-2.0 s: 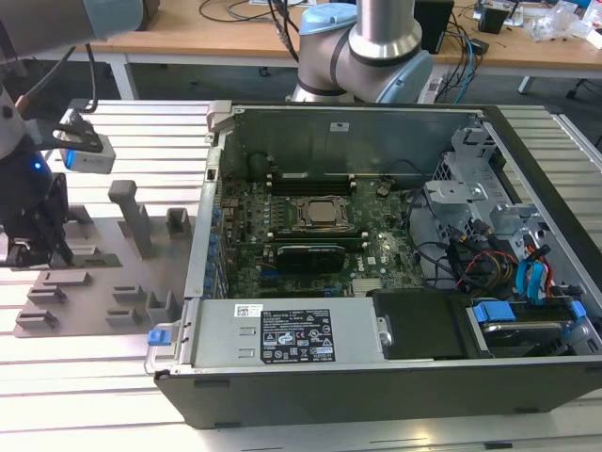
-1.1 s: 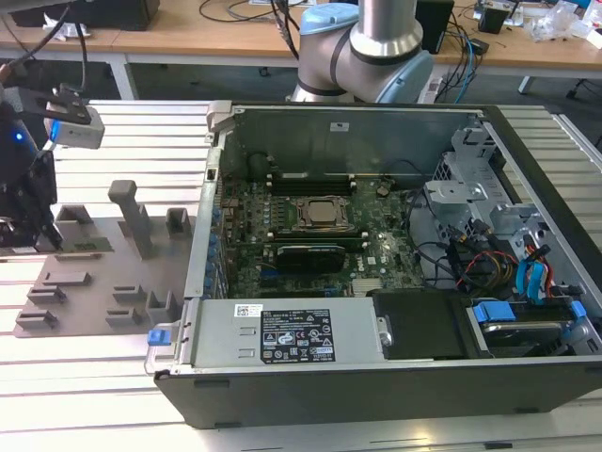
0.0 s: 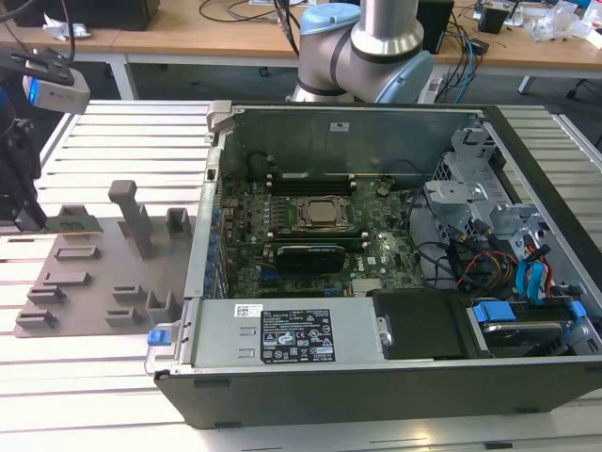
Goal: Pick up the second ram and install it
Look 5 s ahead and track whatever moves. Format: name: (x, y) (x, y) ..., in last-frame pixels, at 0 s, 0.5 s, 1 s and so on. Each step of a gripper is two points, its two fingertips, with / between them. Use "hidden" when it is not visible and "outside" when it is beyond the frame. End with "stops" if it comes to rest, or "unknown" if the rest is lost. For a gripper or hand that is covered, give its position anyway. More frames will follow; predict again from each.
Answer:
green RAM stick: (37, 226) (24, 209) (13, 196) (22, 194) (46, 194) (70, 194) (88, 194) (120, 194) (145, 194) (169, 193) (198, 191)
gripper: (43, 222)/(42, 225) (34, 209)/(33, 211) (21, 191)/(20, 193) (23, 191)/(22, 193) (59, 191)/(57, 193) (82, 190)/(80, 193) (102, 190)/(101, 193) (131, 190)/(130, 192) (152, 190)/(151, 192) (180, 189)/(180, 191) (207, 188)/(207, 191)

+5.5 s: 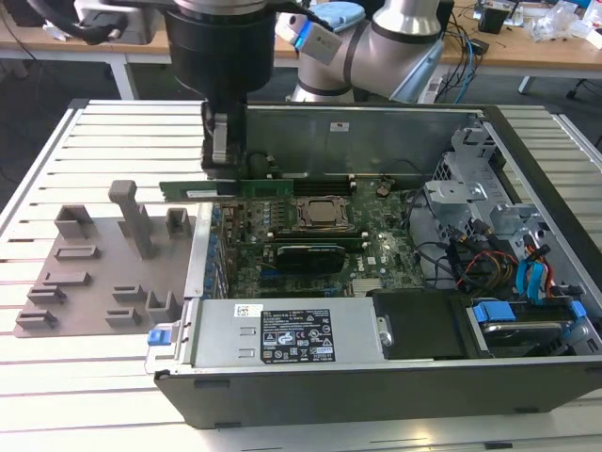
green RAM stick: (227, 190) (245, 187) (273, 181) (301, 179) (321, 183) (336, 190) (340, 193) (340, 196) stops
gripper: (234, 186)/(234, 189) (253, 182)/(253, 185) (277, 177)/(277, 179) (302, 175)/(303, 178) (323, 180)/(323, 182) (337, 186)/(337, 188) (340, 191)/(340, 193) stops

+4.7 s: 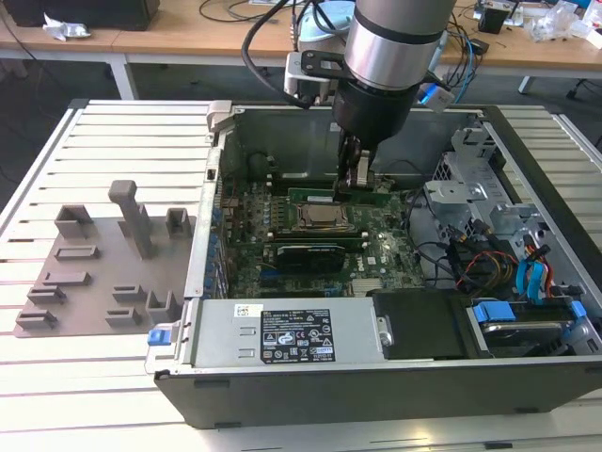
green RAM stick: (340, 198) (339, 199) (337, 204) (335, 213) (333, 219) (331, 224) (325, 225) (321, 225) (320, 227) stops
gripper: (340, 195)/(341, 197) (340, 195)/(340, 197) (339, 199)/(339, 201) (336, 211)/(336, 213) (334, 219)/(334, 221) (332, 223)/(332, 225) (325, 221)/(325, 222) (319, 223)/(319, 225) stops

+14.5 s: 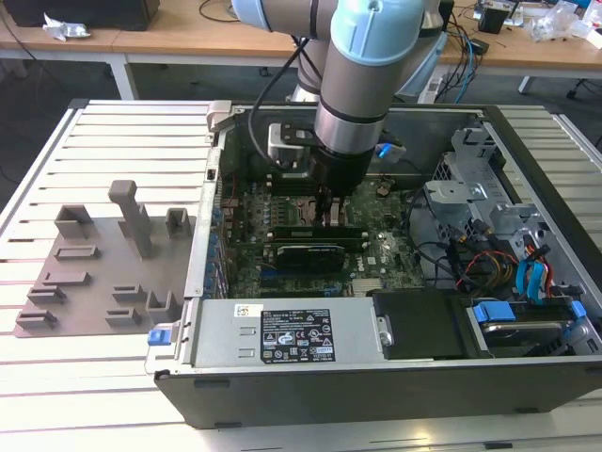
gripper: (318, 231)/(319, 232) (319, 227)/(319, 233) (321, 207)/(321, 207) (321, 207)/(321, 207) (337, 209)/(337, 209) (353, 214)/(353, 215) (352, 221)/(352, 221) (351, 227)/(351, 227) (333, 222)/(333, 222) (311, 223)/(311, 223) (294, 224)/(294, 224)

